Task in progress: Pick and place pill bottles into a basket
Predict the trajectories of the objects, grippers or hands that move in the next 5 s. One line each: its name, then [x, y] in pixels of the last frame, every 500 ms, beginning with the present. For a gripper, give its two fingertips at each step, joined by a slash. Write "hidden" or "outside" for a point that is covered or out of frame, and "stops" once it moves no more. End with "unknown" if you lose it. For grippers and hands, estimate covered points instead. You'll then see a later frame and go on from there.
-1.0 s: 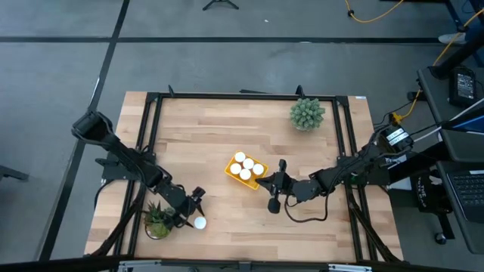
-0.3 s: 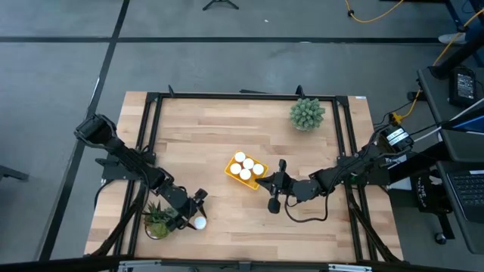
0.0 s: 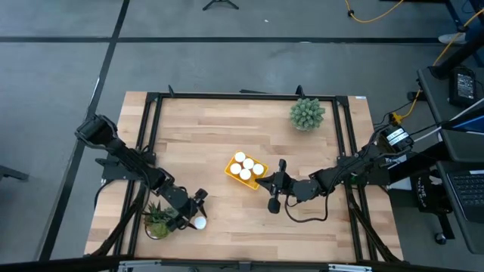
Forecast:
white-capped pill bottle: [200, 222] [201, 222] [203, 215] [207, 203] [214, 193] [227, 185] [248, 181] [255, 178] stops
robot's left gripper: [207, 218]/[197, 228] [207, 219]/[198, 228] [207, 219]/[199, 228] [206, 209]/[198, 219] [216, 187]/[211, 198] [228, 179]/[223, 191] [252, 176]/[248, 187] [257, 174]/[254, 185] stops
robot's right gripper: [255, 181]/[255, 181] [255, 181]/[255, 181] [255, 181]/[255, 181] [255, 184]/[255, 183] [262, 186]/[262, 185] [269, 178]/[269, 178] [273, 175]/[273, 175] stops

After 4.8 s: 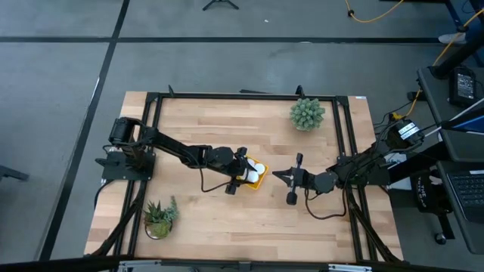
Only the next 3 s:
robot's left gripper: [256, 172]/[253, 183] [256, 172]/[253, 183] [258, 170]/[255, 182] [246, 159]/[244, 169] [210, 155]/[210, 156] [196, 152]/[196, 152] [195, 151]/[195, 151]
robot's right gripper: [272, 173]/[272, 173] [272, 174]/[272, 173] [272, 174]/[272, 173] [274, 172]/[274, 172] [280, 170]/[280, 169] [290, 159]/[290, 158] [310, 149]/[310, 149]

